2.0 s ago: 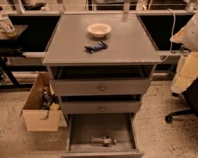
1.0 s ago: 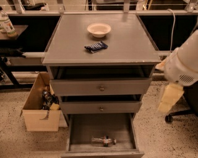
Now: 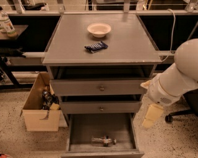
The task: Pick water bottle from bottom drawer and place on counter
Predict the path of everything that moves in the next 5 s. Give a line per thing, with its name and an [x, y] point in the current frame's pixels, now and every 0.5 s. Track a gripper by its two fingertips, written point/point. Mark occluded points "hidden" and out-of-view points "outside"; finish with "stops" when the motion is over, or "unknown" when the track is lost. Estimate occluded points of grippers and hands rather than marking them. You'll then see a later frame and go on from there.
robot gripper: [141, 85]/[144, 128] [133, 97]/[139, 139] [127, 108]/[133, 148] [125, 113]/[131, 150] [122, 115]/[129, 150] [116, 117]/[122, 149] [111, 120]/[117, 150] [111, 120]/[117, 150] [110, 122]/[115, 151] [110, 125]/[113, 152] [110, 126]/[113, 152]

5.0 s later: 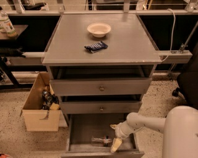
clear plastic water bottle: [104, 141] [104, 141] [104, 141] [104, 141] [104, 141] [103, 140] [103, 136] stops
robot gripper: [110, 126]/[113, 152] [109, 124]/[110, 150] [108, 123]/[108, 147] [107, 124]/[107, 147] [107, 124]/[106, 147] [106, 126]/[106, 145] [105, 131]/[104, 140] [105, 130]/[105, 140] [106, 130]/[105, 139] [106, 130]/[106, 140] [107, 130]/[107, 141]

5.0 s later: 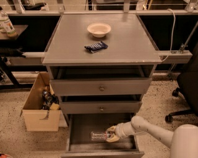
clear plastic water bottle: [104, 136] [106, 136] [107, 136] [110, 135] [112, 133] [115, 131] [120, 126] [122, 124] [130, 115] [135, 107] [139, 99]
robot gripper: [107, 130]/[107, 141] [108, 130]/[109, 140] [110, 129]/[112, 141] [112, 127]/[115, 140] [114, 125]/[118, 138] [117, 122]/[122, 136] [122, 116]/[127, 131] [125, 114]/[130, 129] [134, 105]/[139, 121] [139, 98]/[144, 113] [144, 90]/[148, 106]

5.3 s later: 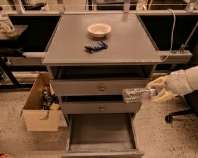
clear plastic water bottle: [143, 94] [147, 76] [147, 64] [143, 54] [140, 46] [137, 42] [136, 41] [135, 42] [135, 42] [133, 42] [131, 44]
robot gripper: [147, 85]/[151, 101] [152, 68]/[154, 83] [152, 56]/[153, 71] [149, 46]/[150, 62] [146, 40]/[146, 54] [143, 35]/[142, 50] [142, 36]/[140, 49] [142, 37]/[139, 48] [141, 38]/[138, 49] [141, 36]/[137, 49] [144, 31]/[137, 54]

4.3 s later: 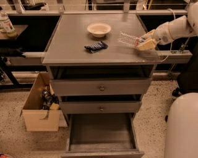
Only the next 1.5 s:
clear plastic water bottle: [134, 41] [132, 43] [131, 45] [131, 46]
robot gripper: [140, 37]/[137, 48] [143, 33]/[137, 53] [147, 27]/[140, 52] [151, 20]/[143, 48]

